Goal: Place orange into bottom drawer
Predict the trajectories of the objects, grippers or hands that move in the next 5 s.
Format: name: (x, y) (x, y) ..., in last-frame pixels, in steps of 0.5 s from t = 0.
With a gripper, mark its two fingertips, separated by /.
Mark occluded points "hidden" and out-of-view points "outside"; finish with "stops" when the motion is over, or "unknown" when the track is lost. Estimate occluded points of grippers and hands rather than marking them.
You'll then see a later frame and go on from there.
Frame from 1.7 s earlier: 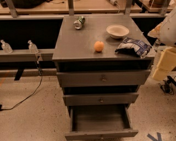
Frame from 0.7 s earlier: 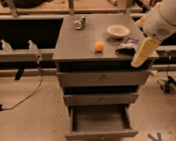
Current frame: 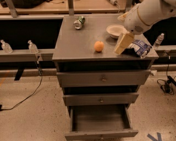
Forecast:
orange: (99, 46) (99, 46) (99, 46) (99, 46) (99, 46) (99, 45) (105, 44) (116, 46) (123, 64) (125, 79) (125, 82)
robot gripper: (116, 53)/(118, 18) (109, 54)/(115, 24) (104, 54)/(112, 29) (100, 54)/(110, 34) (98, 53)/(107, 38) (97, 51)/(103, 41) (102, 50)/(107, 40) (113, 53)/(118, 40) (120, 71)/(124, 58) (123, 86)/(126, 74) (122, 88)/(125, 76)

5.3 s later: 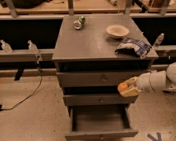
orange: (123, 88) (121, 94) (121, 98) (121, 101) (120, 108) (119, 114) (116, 118) (112, 119) (111, 118) (112, 120) (113, 126)
robot gripper: (120, 94)/(123, 83) (119, 100)/(121, 89) (118, 103)/(120, 92) (119, 106)/(120, 96) (119, 113)/(120, 103) (118, 119)/(118, 110) (115, 123)/(116, 114) (111, 123)/(113, 115) (109, 121)/(112, 113) (109, 123)/(114, 110) (109, 128)/(117, 108)

